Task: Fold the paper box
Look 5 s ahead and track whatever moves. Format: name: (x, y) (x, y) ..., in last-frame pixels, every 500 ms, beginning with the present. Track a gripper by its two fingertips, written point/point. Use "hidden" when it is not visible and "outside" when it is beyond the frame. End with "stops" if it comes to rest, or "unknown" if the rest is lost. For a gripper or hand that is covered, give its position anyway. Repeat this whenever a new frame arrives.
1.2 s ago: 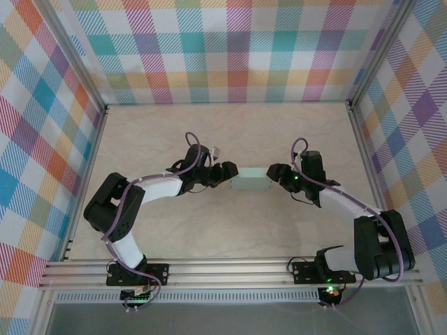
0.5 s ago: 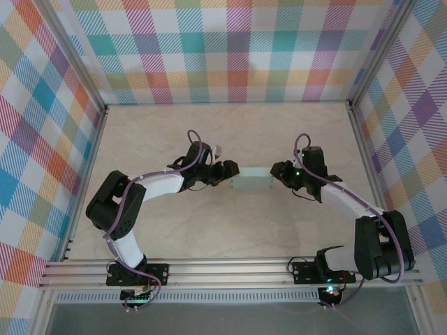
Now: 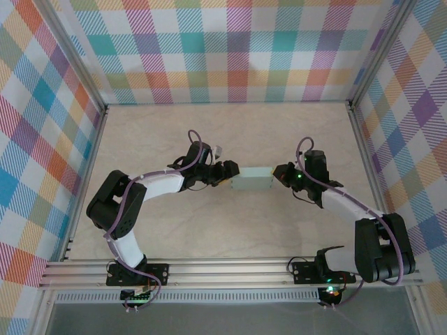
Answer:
robot's left gripper: (229, 178)/(239, 173) (230, 178)/(240, 173) (230, 178)/(240, 173) (228, 178)/(241, 171) (228, 176)/(234, 172) (230, 175)/(232, 174) (230, 173)/(232, 172) (221, 170)/(236, 166) (228, 160)/(235, 175) (232, 171)/(233, 181) (239, 178)/(239, 185)
robot's right gripper: (273, 172)/(273, 173) (273, 172)/(274, 173) (269, 165)/(278, 173) (266, 168)/(273, 175) (266, 167)/(272, 173) (267, 168)/(270, 171) (268, 166)/(272, 170) (267, 159)/(281, 170) (271, 165)/(288, 174) (272, 168)/(289, 177) (273, 170)/(289, 178)

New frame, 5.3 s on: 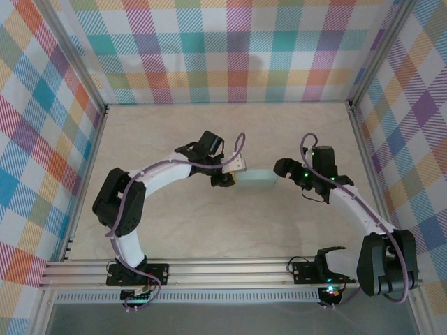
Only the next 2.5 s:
light blue paper box: (256, 179) (254, 167) stops
robot's left gripper: (234, 174)/(236, 181) (233, 163)/(235, 171) (224, 160)/(234, 183) (155, 152)/(180, 157) (142, 169)/(165, 168) (143, 165)/(166, 164)
robot's right gripper: (276, 167)/(293, 176) (279, 165)/(295, 174) (283, 163)/(300, 172) (298, 158)/(322, 161) (297, 165)/(320, 167) (297, 162)/(321, 163)

